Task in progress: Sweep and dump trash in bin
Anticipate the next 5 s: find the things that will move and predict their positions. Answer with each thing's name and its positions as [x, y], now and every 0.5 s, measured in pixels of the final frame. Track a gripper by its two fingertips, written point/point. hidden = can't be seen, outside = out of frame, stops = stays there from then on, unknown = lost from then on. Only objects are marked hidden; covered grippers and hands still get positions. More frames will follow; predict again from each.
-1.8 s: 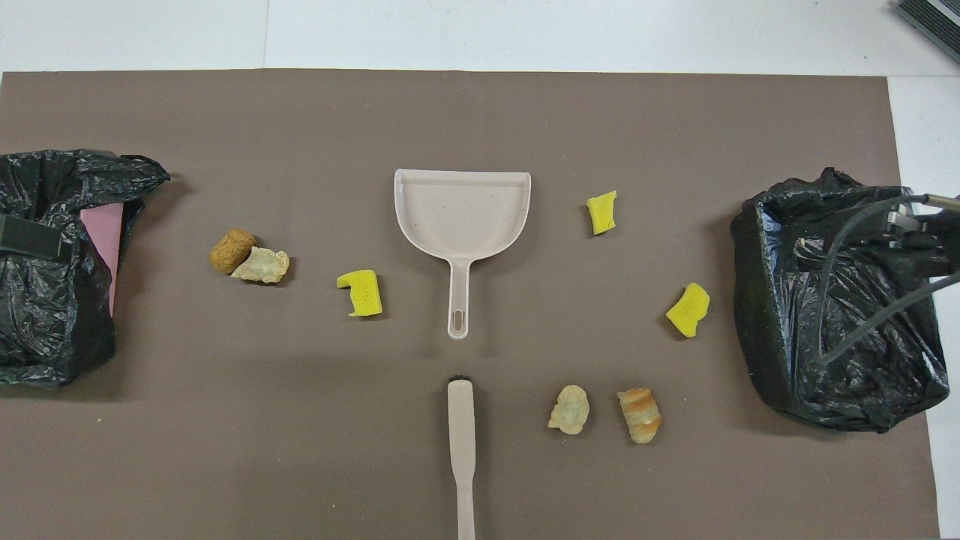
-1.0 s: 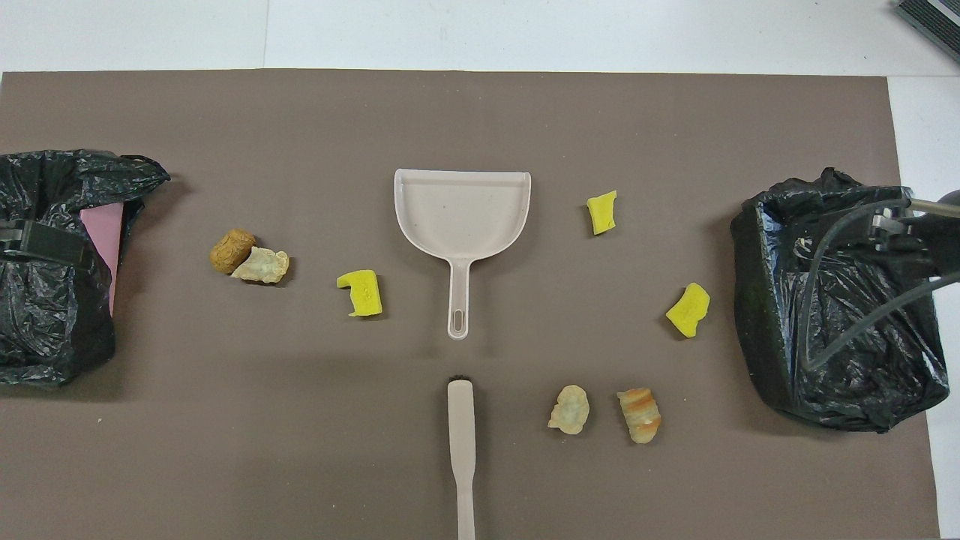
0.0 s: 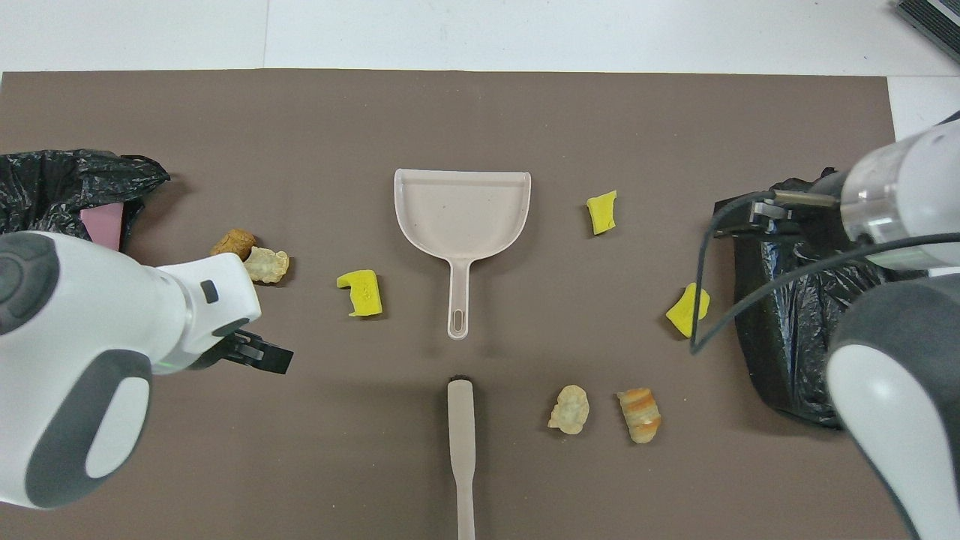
beige dustpan: [462, 229] [462, 229] [462, 229] [462, 229] [462, 229] [459, 228] [468, 216] [484, 221] [495, 247] [504, 261] [502, 266]
beige hand brush: [463, 467] [463, 467] [463, 467] [463, 467] [463, 467] [434, 464] [367, 445] [254, 404] [166, 348] [149, 300] [210, 300]
brown nugget: [231, 251] [231, 251] [231, 251] [231, 251] [231, 251] [231, 251] [231, 251] [231, 251] [231, 251] [232, 250] [252, 251]
robot's left gripper: [278, 355]/[215, 332] [386, 419]/[325, 399] [474, 490]/[416, 472] [494, 509]/[440, 493] [481, 502]/[458, 496] [461, 504]/[445, 503] [388, 465]/[371, 469] [274, 420]/[256, 427] [160, 370]/[141, 374] [156, 319]/[138, 321] [213, 320]/[197, 319]
robot's right gripper: [802, 241]/[720, 227] [626, 223]/[560, 208] [528, 243]/[469, 232] [486, 265]/[430, 256] [469, 283]/[441, 279] [461, 294]/[443, 292] [494, 262]/[476, 266] [539, 264]/[526, 276] [561, 265]/[554, 282] [573, 265]/[569, 282] [573, 270]/[568, 287]

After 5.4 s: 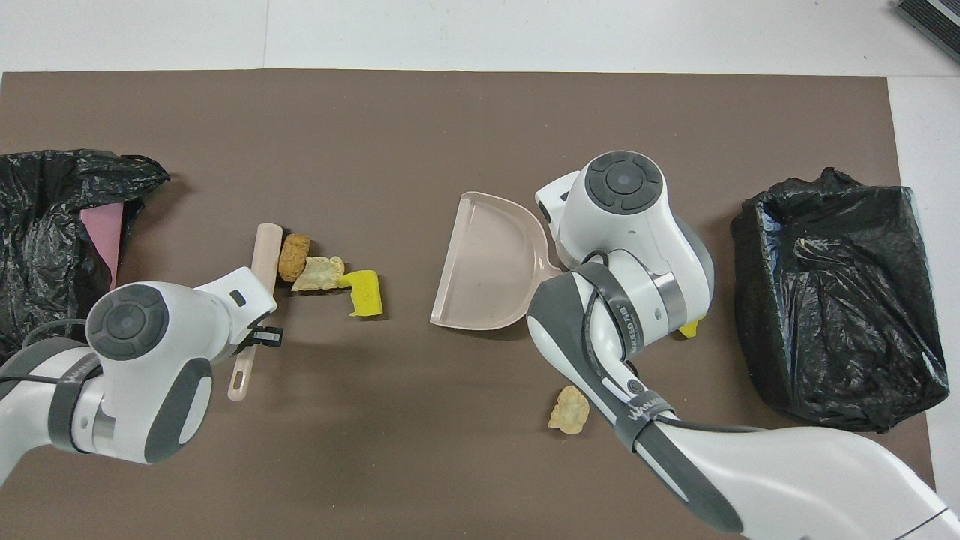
beige dustpan: [502, 266] [501, 277] [504, 289] [505, 292] [506, 293] [506, 293] [506, 293] [529, 276] [606, 251] [720, 259] [843, 289]
beige hand brush: [255, 310] [295, 322] [313, 330] [366, 350] [432, 360] [416, 350] [318, 349] [220, 363] [152, 376] [163, 377] [202, 371]
brown nugget: [294, 256] [334, 268] [345, 273] [395, 287] [459, 294] [470, 289] [471, 288] [493, 270] [567, 244] [679, 253] [798, 285]
pale jagged food piece: [319, 274] [356, 286] [369, 289] [423, 300] [490, 302] [506, 297] [507, 297] [528, 282] [603, 258] [717, 266] [840, 295]
yellow sponge scrap: [362, 293] [400, 307] [412, 310] [450, 333] [491, 337] [498, 336] [499, 336] [520, 320] [595, 297] [711, 308] [837, 339]
robot's left gripper: [259, 332]/[243, 330] [303, 344]/[288, 343] [322, 350]/[306, 350] [378, 370]/[363, 371] [464, 383]/[450, 386] [435, 364]/[421, 370] [337, 369]/[321, 374] [243, 377]/[226, 383] [156, 400]/[138, 407] [162, 400]/[142, 402] [203, 396]/[187, 394]
robot's right gripper: [573, 271]/[569, 288] [571, 275]/[569, 293] [575, 275]/[576, 293] [577, 276]/[579, 294] [577, 276]/[579, 294] [578, 276]/[579, 294] [579, 276]/[580, 294] [588, 272]/[589, 289] [684, 236]/[684, 256] [822, 234]/[824, 256] [948, 258]/[955, 281]

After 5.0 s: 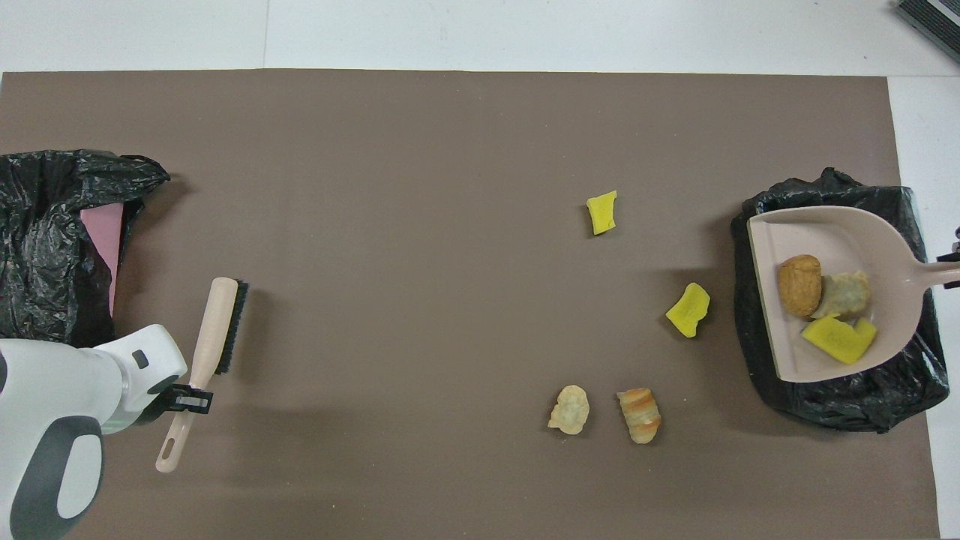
beige dustpan: [845, 289] [896, 309] [907, 315] [905, 314] [908, 321] [925, 320] [939, 309] [911, 278] [799, 233] [672, 206] [564, 208]
beige hand brush: [202, 370] [250, 382] [351, 413] [405, 447] [413, 450] stops
brown nugget: [799, 285] [853, 309] [864, 315] [850, 312] [814, 320] [807, 316] [804, 314] [804, 314] [804, 314] hidden hidden
pale jagged food piece: [842, 295] [896, 318] [910, 322] [893, 321] [865, 337] [848, 345] [838, 344] [838, 341] [838, 341] hidden hidden
yellow sponge scrap: [838, 339] [901, 358] [916, 363] [901, 363] [874, 376] [855, 381] [847, 380] stops
robot's left gripper: [204, 396]/[187, 394] [249, 407]/[234, 405] [358, 433]/[342, 433] [420, 474]/[405, 476] [438, 463]/[395, 471] [398, 381]/[340, 394] [311, 296]/[249, 294] [209, 257]/[145, 247] [119, 217]/[51, 218] [93, 210]/[17, 221] [66, 245]/outside
robot's right gripper: [950, 258]/[956, 281] outside outside outside outside outside outside outside [910, 244]/[899, 268] [742, 272]/[720, 286] [577, 280]/[555, 284]

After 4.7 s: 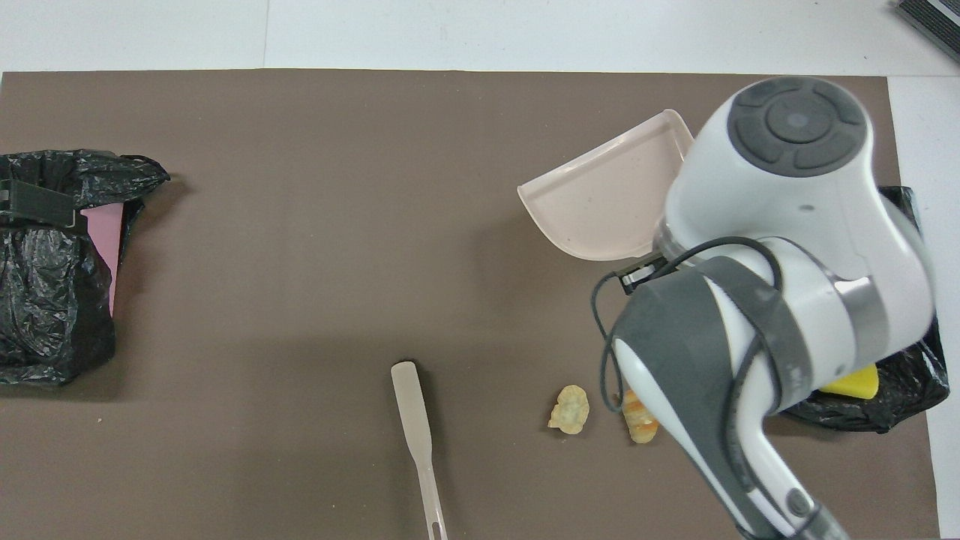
beige dustpan: [624, 202] [518, 212] [469, 227] [430, 243] [414, 246] stops
robot's left gripper: [77, 225]/outside [70, 254]/outside [81, 261]/outside [87, 262]/outside [90, 262]/[0, 258] [93, 263]/[3, 259] [94, 263]/[5, 259] [120, 251]/[34, 245] [223, 228]/[150, 219] [346, 236]/[283, 231] [418, 278]/[359, 278]
robot's right gripper: [676, 275]/[654, 284] [538, 283]/[516, 284] [471, 294]/[451, 294] [437, 306]/[417, 307] [426, 306]/[407, 307] [418, 316]/[399, 316] [429, 307]/[404, 307] [444, 298]/[386, 298] [491, 358]/[425, 363] [508, 450]/[444, 462] [490, 480]/[426, 495]

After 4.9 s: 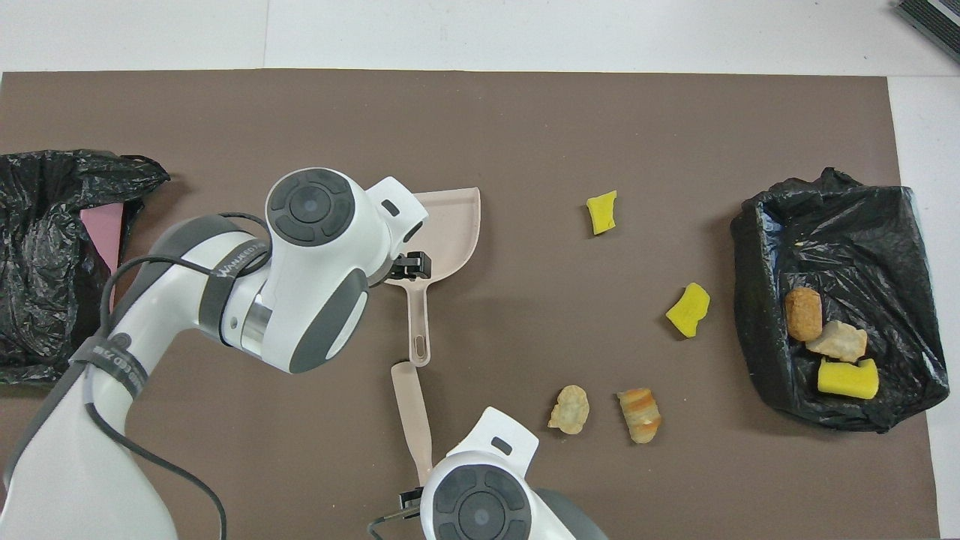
beige dustpan: [414, 252] [414, 252] [410, 248] [361, 207] [312, 191] [281, 222] [300, 282] [350, 347] [395, 386] [413, 388] [418, 390]
beige hand brush: [420, 451] [420, 451] [420, 451] [420, 451] [439, 440] [535, 423] [633, 429] [669, 454] [681, 468] [640, 449] [568, 406]
pale oval food piece: [569, 409] [569, 409] [569, 409] [569, 409] [569, 409] [569, 409] [569, 409] [569, 409] [569, 409] [569, 409] [547, 402]
orange-striped bread roll: [639, 414] [639, 414] [639, 414] [639, 414] [639, 414] [639, 414] [639, 414] [639, 414] [639, 414] [614, 400] [555, 360]
robot's left gripper: [412, 273]/[353, 272] [445, 309]/[390, 314] [425, 309]/[406, 311] [387, 273]/[368, 274] [289, 256]/[270, 250] [201, 274]/[188, 260] [223, 318]/[218, 299] [275, 372]/[275, 351] [316, 402]/[315, 382] [337, 408]/[335, 389] [342, 410]/[340, 391]
robot's right gripper: [492, 480]/[428, 495] [467, 486]/[408, 503] [459, 494]/[402, 512] [450, 499]/[416, 510] [436, 495]/[419, 499] [542, 479]/[523, 479] [673, 469]/[654, 465] [695, 512]/[677, 508] [693, 528]/[675, 525] [644, 503]/[628, 500] [570, 453]/[554, 449]

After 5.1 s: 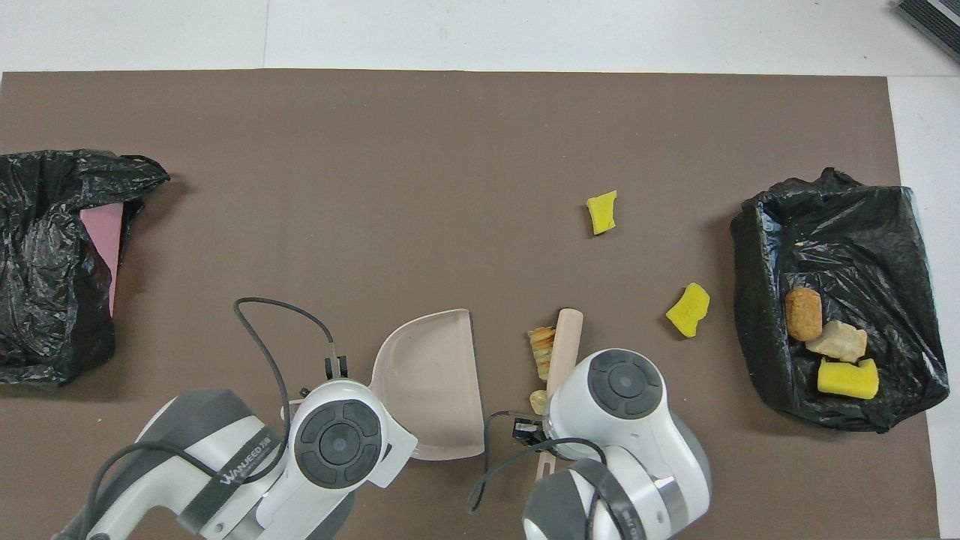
beige dustpan: [418, 390] [420, 390] [424, 390] [427, 390] [430, 397] [439, 412] [446, 418] [448, 417] [445, 411] [439, 393] [423, 369]
beige hand brush: [557, 399] [511, 407] [474, 427] [520, 456] [579, 481] [586, 479] [541, 469] [481, 460] [509, 427] [611, 343] [722, 333]
pale oval food piece: [543, 401] hidden hidden [480, 369] [487, 376] [498, 391] [501, 393] [460, 386] [453, 376] [436, 360] [411, 336]
orange-striped bread roll: [545, 353] hidden hidden [522, 432] [526, 433] [530, 440] [517, 439] [458, 428] [445, 417] [429, 397] [411, 378]
robot's left gripper: [342, 411]/[340, 391] [346, 413]/[343, 393] [350, 417]/[346, 398] [352, 416]/[348, 397] [353, 416]/[351, 396] [362, 425]/[362, 406] [369, 436]/[368, 416] [370, 435]/[369, 415] [379, 425]/[378, 406] [362, 410]/[360, 391] [346, 399]/[342, 381]
robot's right gripper: [556, 449]/[541, 446] [497, 455]/[482, 454] [466, 493]/[449, 491] [537, 532]/[518, 533] outside outside [551, 529]/[535, 529] [479, 519]/[463, 519] [517, 489]/[500, 489] [622, 393]/[605, 393] [733, 385]/[715, 384]

